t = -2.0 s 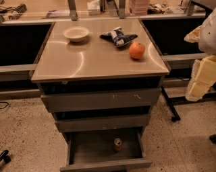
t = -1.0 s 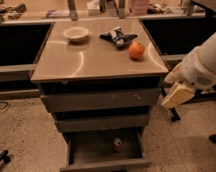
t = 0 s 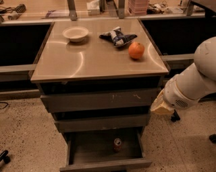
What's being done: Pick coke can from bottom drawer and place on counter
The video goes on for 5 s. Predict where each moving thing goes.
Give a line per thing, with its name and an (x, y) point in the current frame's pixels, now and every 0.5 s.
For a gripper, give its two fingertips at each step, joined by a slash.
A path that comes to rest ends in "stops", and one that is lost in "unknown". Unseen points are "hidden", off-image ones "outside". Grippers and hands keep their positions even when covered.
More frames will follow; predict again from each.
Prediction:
robot gripper with yellow fingers: (151, 111)/(152, 109) (156, 123)/(156, 121) (156, 133)/(156, 131) (153, 143)/(153, 141) (152, 145)/(152, 144) (147, 148)/(147, 146) (139, 150)/(139, 148) (137, 150)/(137, 148) (131, 149)/(131, 147) (125, 147)/(125, 145) (121, 145)/(122, 144)

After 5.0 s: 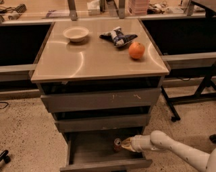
robot gripper with yellow fingers: (121, 145)/(122, 144) (119, 145)/(119, 143) (117, 144)/(117, 143) (116, 148)/(118, 140) (116, 151)/(119, 137) (115, 153)/(119, 135) (115, 154)/(119, 135) (113, 152)/(117, 135) (113, 150)/(115, 138) (113, 150)/(115, 139) (113, 151)/(115, 140)

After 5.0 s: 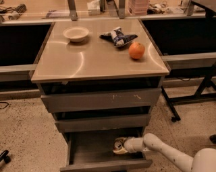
red coke can: (118, 147) (119, 144) (119, 136) (120, 133) (120, 133) (118, 125) (116, 118) (117, 113) (116, 109) (114, 85) (114, 71)
robot gripper with yellow fingers: (113, 151)/(115, 140) (114, 148)/(116, 136) (114, 139)/(117, 127) (114, 136)/(117, 124) (114, 136)/(117, 123) (111, 128)/(114, 115) (108, 121)/(112, 107) (108, 116)/(111, 102) (107, 111)/(110, 97) (104, 87)/(110, 71) (104, 72)/(110, 55)

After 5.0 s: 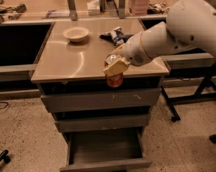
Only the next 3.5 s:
red coke can: (114, 71) (112, 69) (108, 62) (103, 55) (101, 54) stops
robot gripper with yellow fingers: (104, 72)/(110, 55) (102, 71)/(108, 54) (98, 62)/(104, 47) (94, 54)/(99, 41) (92, 51)/(97, 40) stops

